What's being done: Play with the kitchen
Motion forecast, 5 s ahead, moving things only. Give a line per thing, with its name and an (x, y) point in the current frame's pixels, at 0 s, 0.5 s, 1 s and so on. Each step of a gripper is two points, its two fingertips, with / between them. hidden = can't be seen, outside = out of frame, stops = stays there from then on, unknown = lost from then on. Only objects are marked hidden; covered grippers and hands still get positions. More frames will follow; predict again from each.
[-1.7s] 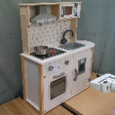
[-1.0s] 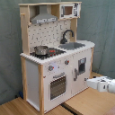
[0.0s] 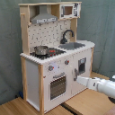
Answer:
white robot gripper: (76, 77)/(84, 79) (72, 77)/(80, 79) (68, 76)/(76, 79) (68, 75)/(74, 80) (68, 73)/(74, 80) (65, 71)/(70, 78) (61, 68)/(66, 76) (58, 67)/(62, 75) (54, 66)/(57, 74) (51, 65)/(55, 73) (49, 65)/(53, 73)

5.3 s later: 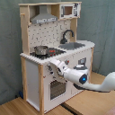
white robot gripper: (48, 65)/(51, 73) (49, 67)/(51, 71) (49, 68)/(52, 70) (49, 68)/(52, 70) (49, 69)/(53, 69) (49, 69)/(53, 68) (49, 70)/(53, 68) (48, 70)/(54, 67) (48, 71)/(55, 66) stops

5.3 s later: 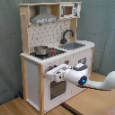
white robot gripper: (47, 71)/(55, 66) (47, 70)/(55, 66) (48, 71)/(56, 67) (49, 72)/(58, 69) (52, 74)/(61, 70) (56, 75)/(66, 72) (61, 71)/(70, 68) (64, 64)/(74, 61) (68, 57)/(77, 54) (71, 49)/(80, 47) (73, 42)/(82, 40)

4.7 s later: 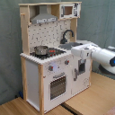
white robot gripper: (72, 47)/(81, 44) (73, 40)/(82, 38) (74, 33)/(83, 31) (73, 29)/(81, 27) (72, 24)/(80, 22) (70, 20)/(78, 19) (67, 17)/(75, 16) (65, 14)/(73, 14) (64, 15)/(71, 14) (62, 16)/(69, 15) (60, 15)/(67, 14)

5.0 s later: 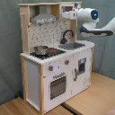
white toy microwave door: (69, 11) (69, 11) (69, 11) (71, 11) (72, 11) (73, 11) (74, 11) (73, 11) stops
white robot gripper: (60, 15)/(67, 14) (60, 14)/(65, 14) (61, 14)/(63, 14) (64, 14)/(66, 14) (66, 14)/(68, 13) (69, 14)/(71, 13) (71, 14)/(73, 13) (69, 12)/(76, 12) (72, 8)/(79, 8) (74, 4)/(82, 4) (74, 3)/(82, 3)

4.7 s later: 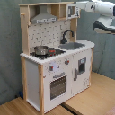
white robot gripper: (74, 3)/(82, 3) (74, 3)/(81, 3) (73, 3)/(80, 3) (72, 3)/(79, 3) (71, 3)/(78, 3) (70, 3)/(77, 3) (68, 3)/(76, 3) (67, 3)/(74, 4) (66, 3)/(73, 4) (65, 4)/(72, 4) (64, 4)/(70, 4)

